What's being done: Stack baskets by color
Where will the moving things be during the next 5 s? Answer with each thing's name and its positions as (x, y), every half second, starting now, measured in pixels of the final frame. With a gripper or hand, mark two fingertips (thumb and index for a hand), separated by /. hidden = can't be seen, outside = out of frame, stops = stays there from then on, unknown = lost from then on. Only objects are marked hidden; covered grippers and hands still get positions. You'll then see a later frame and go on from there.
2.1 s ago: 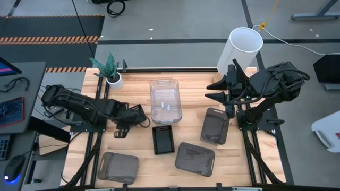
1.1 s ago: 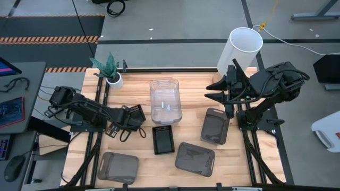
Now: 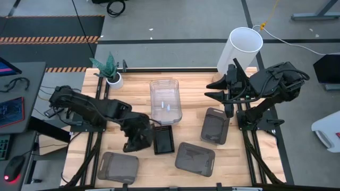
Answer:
small black mesh basket: (141, 129) (158, 139) (161, 137) stops
translucent gray basket: (118, 168) (118, 168) (118, 168) (118, 168) (118, 168) (118, 168) (118, 168) (118, 168) (121, 166) (144, 162) (171, 157)
robot's left gripper: (141, 145)/(141, 146) (158, 153)/(158, 153) (161, 149)/(161, 149) (161, 149)/(162, 152) (146, 161)/(146, 168) (138, 156)/(137, 160) (123, 151)/(123, 156) (123, 150)/(121, 159) (124, 154)/(124, 154) (140, 163)/(140, 163) (182, 142)/(182, 142)
robot's right gripper: (205, 94)/(206, 87) (204, 93)/(205, 86) (204, 93)/(205, 87) (204, 94)/(205, 87) (206, 98)/(207, 91) (207, 100)/(207, 93) (208, 103)/(208, 96) (208, 104)/(208, 97) (208, 103)/(208, 97) (214, 102)/(214, 95) (224, 90)/(225, 84)

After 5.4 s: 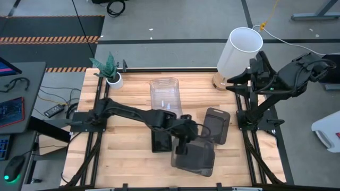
small black mesh basket: (161, 138) (160, 138) (158, 138) (158, 138) (156, 138) (153, 137) (150, 136) stops
small black mesh basket: (161, 138) (160, 138) (158, 138) (158, 138) (156, 138) (153, 137) (150, 137) stops
translucent gray basket: (193, 153) (186, 156) (183, 157) (181, 157) (179, 156) (176, 156) (173, 156) stops
translucent gray basket: (195, 159) (187, 157) (184, 157) (183, 158) (180, 157) (177, 156) (173, 156) stops
robot's left gripper: (194, 139)/(194, 139) (189, 143)/(189, 143) (185, 143)/(184, 144) (182, 140)/(180, 145) (177, 143)/(177, 143) (172, 144)/(172, 144) (173, 139)/(172, 143) (174, 134)/(172, 140) (172, 137)/(171, 140) (162, 130)/(162, 131) (154, 118)/(154, 119)
robot's right gripper: (226, 88)/(226, 82) (226, 85)/(226, 79) (226, 86)/(226, 80) (222, 89)/(223, 83) (221, 90)/(222, 84) (221, 90)/(222, 84) (220, 91)/(221, 85) (222, 100)/(224, 96) (225, 115)/(229, 113) (224, 126)/(228, 124) (225, 132)/(231, 130)

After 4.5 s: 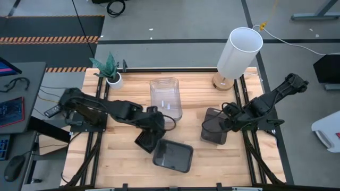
translucent gray basket: (215, 126) (215, 126) (216, 131) (214, 134) (200, 136) (182, 145) (176, 153) (176, 157) stops
robot's left gripper: (162, 130)/(162, 131) (154, 118)/(154, 119) (149, 113)/(150, 114) (143, 115)/(143, 115) (136, 115)/(136, 115) (126, 103)/(126, 103) (123, 99)/(123, 99) (122, 100)/(122, 100) (128, 108)/(128, 108) (126, 106)/(126, 106) (126, 105)/(126, 105)
robot's right gripper: (224, 126)/(228, 124) (225, 132)/(231, 130) (223, 134)/(226, 133) (220, 134)/(220, 134) (208, 127)/(208, 127) (183, 133)/(183, 133) (179, 143)/(179, 143) (180, 146)/(180, 145) (180, 146)/(182, 140) (184, 132)/(185, 127) (204, 111)/(204, 109)

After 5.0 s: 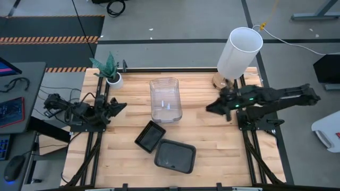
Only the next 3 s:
human hand: outside outside outside outside (2, 163)/(18, 148) (2, 171)/(14, 156) (2, 173)/(13, 158)
robot's right gripper: (204, 111)/(204, 109) (219, 102)/(219, 102) (215, 105)/(215, 105) (213, 108)/(213, 108) stops

